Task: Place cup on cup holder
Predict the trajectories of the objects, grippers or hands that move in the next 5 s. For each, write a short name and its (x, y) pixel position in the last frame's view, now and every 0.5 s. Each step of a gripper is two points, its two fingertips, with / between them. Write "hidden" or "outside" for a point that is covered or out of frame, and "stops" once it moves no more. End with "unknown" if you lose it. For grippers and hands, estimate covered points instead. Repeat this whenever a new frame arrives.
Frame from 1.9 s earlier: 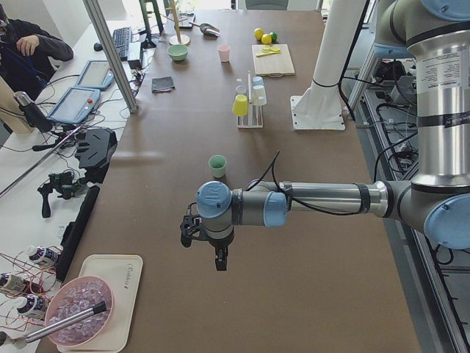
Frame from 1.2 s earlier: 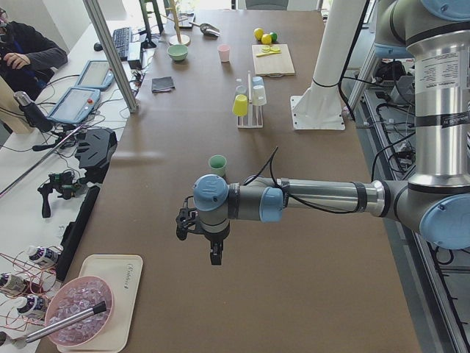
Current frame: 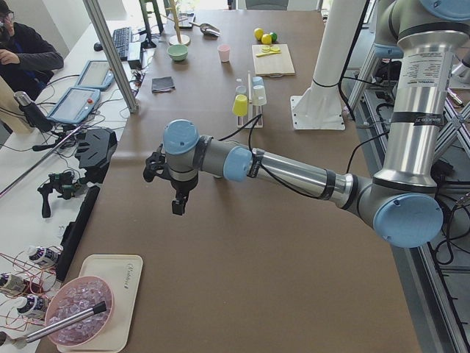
robot's left gripper: (183, 214)/(192, 190) (171, 178)/(185, 160) (173, 147)/(190, 136) (190, 132)/(207, 126) (203, 134)/(221, 133) (207, 140)/(225, 139) (202, 144)/(221, 143) (193, 149)/(212, 149) (185, 143)/(205, 145) (194, 147)/(214, 147) (200, 149)/(220, 148)
robot's right gripper: (233, 11)/(234, 4) (226, 17)/(227, 9) (221, 21)/(219, 13) (217, 22)/(213, 14) (218, 29)/(214, 22) (214, 40)/(210, 32) (213, 48)/(207, 40) (216, 54)/(209, 46) (219, 57)/(211, 50) (222, 58)/(213, 52) (224, 60)/(215, 55)

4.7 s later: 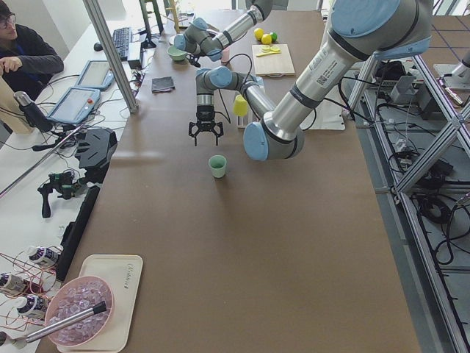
robot's left gripper: (198, 147)/(217, 146) (202, 151)/(221, 150) (209, 156)/(228, 155) (214, 161)/(232, 160) (214, 165)/(232, 163) (210, 169)/(229, 168) (208, 172)/(227, 172) (208, 175)/(227, 175) stops
robot's right gripper: (222, 59)/(214, 53) (224, 61)/(216, 56) (226, 63)/(217, 58) (226, 63)/(217, 58) (226, 63)/(217, 58) (227, 62)/(217, 57) (229, 60)/(220, 55) stops

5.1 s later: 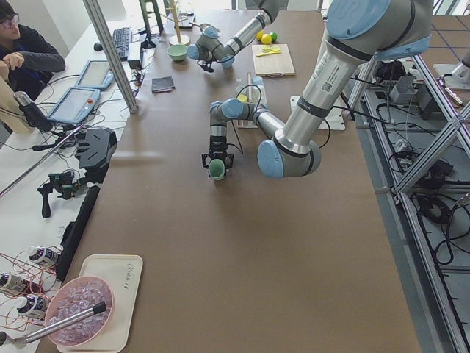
green cup: (217, 169) (210, 157) (202, 144) (196, 137) (191, 135) (185, 133) (179, 128) (177, 115) (183, 96) (209, 88) (232, 84)
pink cup: hidden hidden hidden hidden hidden hidden hidden hidden (200, 65) (204, 67) (210, 69)
robot's left gripper: (210, 178)/(225, 178) (202, 169)/(217, 170) (195, 156)/(210, 158) (186, 139)/(202, 143) (177, 136)/(193, 139) (175, 133)/(189, 134) (164, 127)/(177, 126) (160, 116)/(175, 114) (168, 96)/(183, 96) (202, 80)/(217, 80) (225, 83)/(239, 83)
robot's right gripper: (232, 60)/(223, 55) (233, 60)/(223, 55) (232, 60)/(224, 56) (231, 58)/(224, 55) (227, 54)/(220, 50) (217, 56)/(211, 52) (206, 63)/(200, 59) (201, 64)/(194, 61) (200, 66)/(193, 63) (203, 66)/(195, 65) (212, 70)/(202, 69)

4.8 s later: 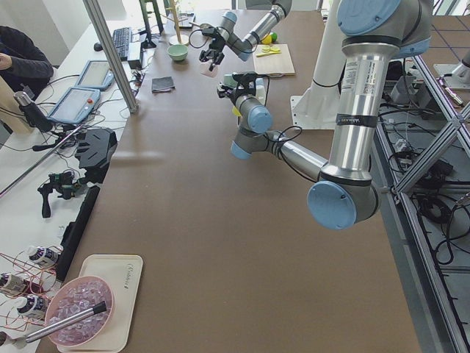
green cup: (230, 85) (235, 83) (241, 82) (255, 78) (258, 80) (261, 82) (264, 84) (264, 86) (263, 88) stops
pink cup: (209, 69) (212, 68) (216, 66) (224, 70) (228, 72) (232, 73) (236, 75) (237, 79) (238, 82) stops
robot's left gripper: (219, 82)/(234, 81) (230, 81)/(245, 81) (230, 77)/(245, 77) (247, 75)/(261, 74) (255, 77)/(268, 76) (255, 77)/(268, 77) (256, 80)/(269, 79) (255, 83)/(267, 82) stops
robot's right gripper: (208, 70)/(200, 69) (215, 66)/(205, 65) (221, 68)/(212, 67) (226, 70)/(216, 67) (233, 74)/(223, 71) (238, 74)/(228, 71) (239, 75)/(229, 73) (239, 75)/(229, 72) (242, 74)/(228, 71) (241, 70)/(227, 66) (236, 66)/(223, 65)

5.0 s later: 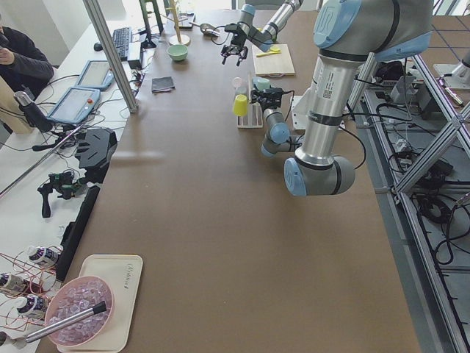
green cup: (263, 89) (261, 96) (260, 103) hidden hidden hidden hidden (260, 103) stops
robot's left gripper: (255, 85)/(267, 84) (253, 86)/(270, 84) (253, 85)/(270, 84) (245, 85)/(263, 83) (236, 87)/(253, 85) (220, 99)/(238, 96) (211, 118)/(227, 115) (210, 139)/(225, 135) (217, 150)/(229, 142) (217, 166)/(223, 153) (205, 219)/(207, 201)
robot's right gripper: (237, 67)/(224, 65) (228, 56)/(220, 54) (221, 40)/(222, 34) (229, 22)/(233, 16) (238, 12)/(241, 6) (245, 0)/outside outside outside outside outside outside

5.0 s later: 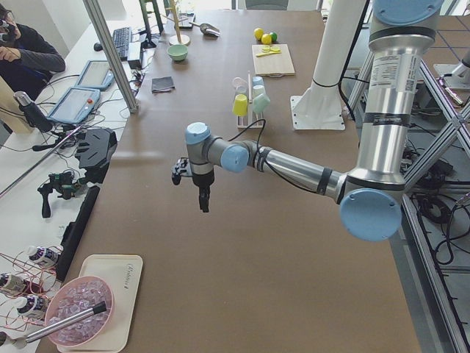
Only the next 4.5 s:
robot's left gripper: (205, 213)/(207, 195) (215, 266)/(213, 240) (216, 256)/(216, 229) (215, 264)/(221, 238) (215, 268)/(221, 241) (214, 267)/(220, 240) stops

